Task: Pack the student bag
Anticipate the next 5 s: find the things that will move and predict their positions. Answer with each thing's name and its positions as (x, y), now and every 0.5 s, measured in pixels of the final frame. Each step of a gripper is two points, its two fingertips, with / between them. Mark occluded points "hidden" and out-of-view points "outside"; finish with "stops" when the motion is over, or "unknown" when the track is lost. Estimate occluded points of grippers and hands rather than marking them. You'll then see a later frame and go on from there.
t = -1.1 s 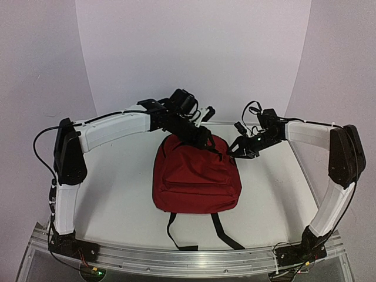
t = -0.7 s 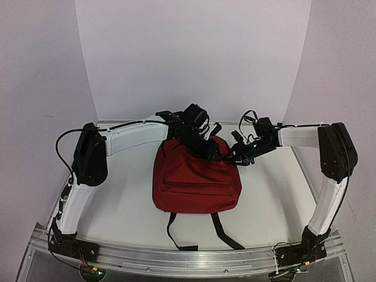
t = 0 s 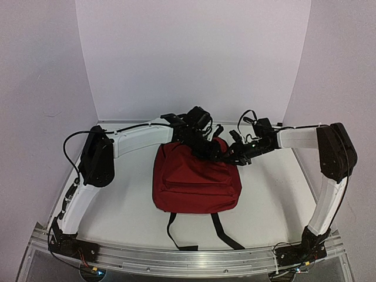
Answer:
left gripper: (222, 158)/(217, 161) (220, 159)/(216, 162) (219, 158)/(215, 161) (218, 157)/(215, 160) (210, 152)/(207, 156) (192, 147)/(189, 151) (180, 150)/(176, 153) (172, 152)/(169, 155) (168, 160)/(164, 163) (177, 190)/(165, 196) (180, 197)/(166, 202)
right gripper: (221, 158)/(225, 162) (223, 156)/(226, 161) (221, 159)/(224, 162) (220, 162)/(223, 164) (221, 161)/(224, 163) (226, 158)/(229, 160) (229, 157)/(231, 160) (230, 157)/(233, 160) (221, 163)/(225, 166) (223, 129)/(227, 131) (207, 155)/(212, 157)

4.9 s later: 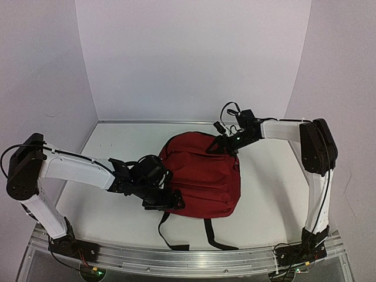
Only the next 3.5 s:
red backpack: (199, 176) (200, 174) (194, 182) (195, 178) (196, 168) stops
left gripper: (184, 206)/(169, 210) (162, 152)/(150, 161) (158, 150)/(142, 159) (163, 174)/(148, 182) (165, 145)/(153, 155) (155, 146)/(141, 157) (132, 155)/(117, 167) (116, 160)/(100, 173)
right gripper: (206, 151)/(210, 153) (215, 162)/(219, 164) (221, 157)/(225, 159) (221, 178)/(225, 180) (212, 175)/(218, 177) (222, 166)/(228, 169) (247, 157)/(258, 161) (264, 150)/(278, 155)

